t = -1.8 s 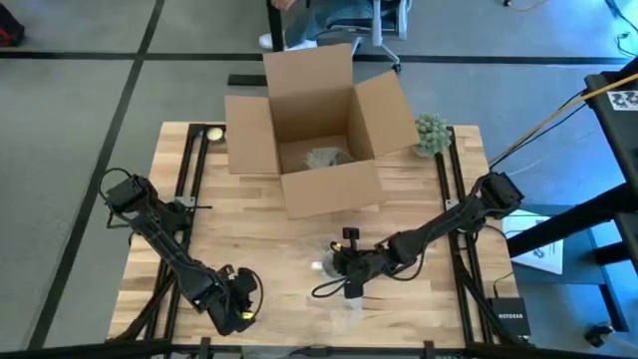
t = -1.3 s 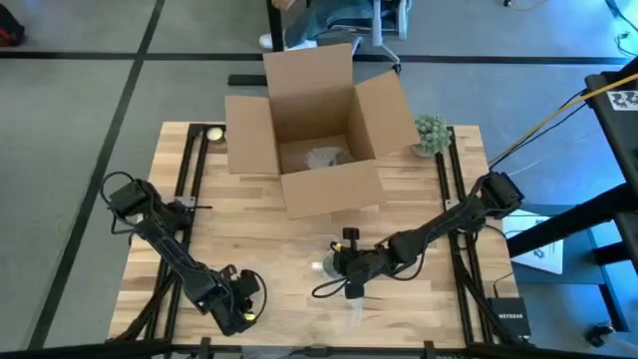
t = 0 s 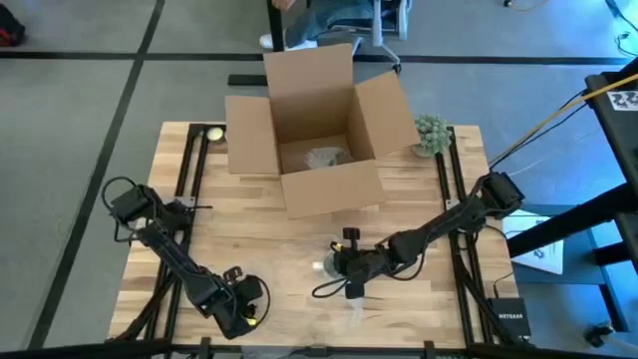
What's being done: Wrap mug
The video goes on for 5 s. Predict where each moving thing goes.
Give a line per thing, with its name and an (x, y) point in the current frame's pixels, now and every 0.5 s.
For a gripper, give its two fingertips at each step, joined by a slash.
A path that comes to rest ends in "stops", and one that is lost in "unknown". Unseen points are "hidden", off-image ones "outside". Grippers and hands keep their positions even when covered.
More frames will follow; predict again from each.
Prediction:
clear bubble wrap sheet: (308, 282) (307, 281) (311, 279) (322, 279) (329, 279) stops
left gripper: (254, 287)/(252, 283) (253, 282)/(251, 278) (272, 278)/(271, 274) (310, 271)/(309, 268) (328, 268)/(327, 265) (329, 268)/(328, 265) (329, 269)/(328, 266) (326, 270)/(325, 267) (323, 271)/(322, 267) (319, 271)/(319, 266) (317, 273)/(318, 262)
right gripper: (332, 265)/(333, 257) (328, 263)/(329, 257) (326, 262)/(327, 257) (326, 262)/(327, 257) (332, 264)/(333, 255) (340, 268)/(341, 252) (340, 273)/(342, 256) (333, 273)/(334, 257) (326, 273)/(326, 258) (320, 273)/(320, 260) (319, 271)/(319, 262)

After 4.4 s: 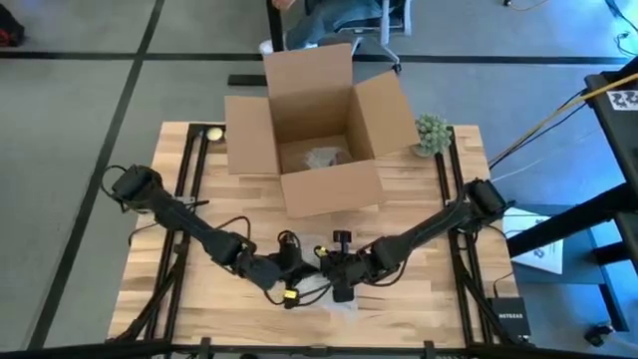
right gripper: (320, 273)/(320, 259) (319, 272)/(319, 261) (319, 270)/(319, 263) (321, 270)/(320, 261) (326, 278)/(326, 261) (320, 310)/(327, 293) (319, 294)/(324, 281) (318, 277)/(320, 269) (316, 267)/(316, 261) stops

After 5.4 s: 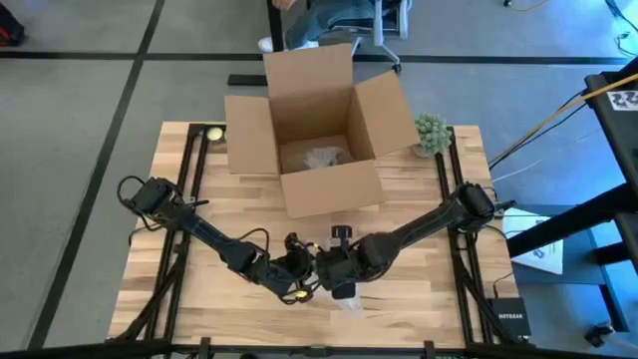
left gripper: (320, 262)/(318, 258) (320, 260)/(318, 257) (321, 259)/(319, 256) (326, 255)/(324, 252) (329, 252)/(327, 249) (323, 256)/(321, 250) (328, 259)/(326, 253) stops
right gripper: (313, 267)/(313, 260) (343, 283)/(341, 266) (361, 264)/(359, 256) (350, 268)/(352, 256) (337, 270)/(342, 254) (319, 262)/(322, 247) (315, 258)/(316, 249) (319, 251)/(319, 245) (316, 256)/(316, 250) (322, 260)/(322, 248) (350, 292)/(351, 278)

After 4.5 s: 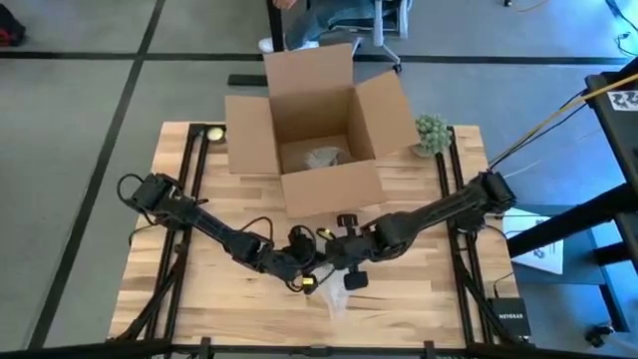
clear bubble wrap sheet: (331, 275) (334, 273) (332, 271) (330, 264) (328, 259) stops
right gripper: (322, 260)/(322, 248) (350, 292)/(351, 278) (338, 281)/(339, 276) (329, 262)/(329, 257) (322, 251)/(322, 246) (320, 252)/(320, 247) (321, 254)/(321, 249) (321, 256)/(321, 249) (322, 257)/(322, 250) (320, 259)/(320, 251) (316, 260)/(316, 252)

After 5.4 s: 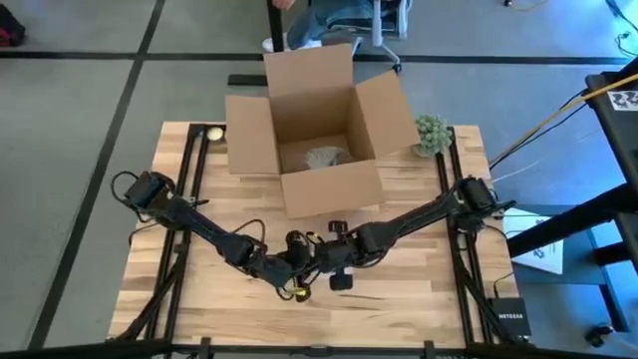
clear bubble wrap sheet: (322, 261) (323, 261) (324, 261) (324, 261) (323, 261) (323, 261) (323, 262) (324, 262) (324, 262) (333, 276) (343, 289)
left gripper: (321, 264)/(319, 258) (321, 263)/(319, 258) (321, 262)/(319, 257) (321, 261)/(319, 257) (322, 261)/(320, 257) (322, 261)/(320, 257) (322, 261)/(320, 257) (321, 261)/(319, 257) (321, 261)/(319, 257) (311, 279)/(309, 275) (300, 297)/(299, 293)
right gripper: (313, 261)/(313, 253) (315, 259)/(315, 251) (317, 257)/(316, 249) (318, 257)/(317, 248) (319, 257)/(318, 248) (320, 258)/(319, 248) (319, 263)/(319, 251) (317, 269)/(320, 255) (315, 275)/(320, 258) (326, 285)/(332, 271) (338, 295)/(344, 283)

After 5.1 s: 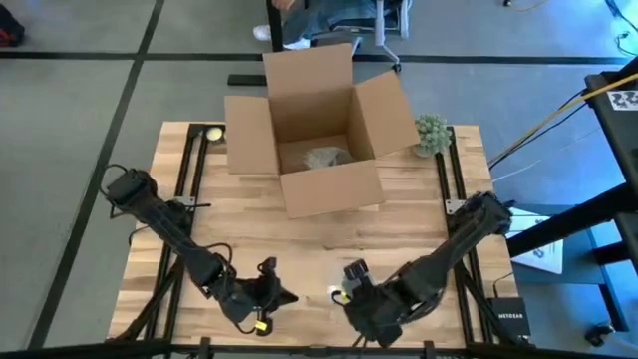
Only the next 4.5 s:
white mug: (345, 293) (326, 179) (315, 116) (316, 131) (313, 141) (308, 144) (303, 146) stops
clear bubble wrap sheet: (345, 292) (326, 178) (315, 115) (316, 131) (313, 141) (308, 144) (304, 147) stops
left gripper: (298, 300)/(297, 296) (296, 301)/(295, 297) (294, 300)/(293, 296) (293, 296)/(292, 292) (292, 296)/(291, 292) (287, 276)/(286, 272) (281, 251)/(280, 247) (274, 229)/(273, 225) (265, 220)/(264, 217) (261, 213)/(260, 210)
right gripper: (340, 297)/(346, 285) (324, 186)/(328, 173) (314, 124)/(316, 111) (312, 136)/(314, 124) (308, 142)/(310, 129) (321, 163)/(323, 149) (338, 188)/(339, 173) (353, 210)/(354, 198) (358, 222)/(359, 217) (359, 227)/(360, 223)

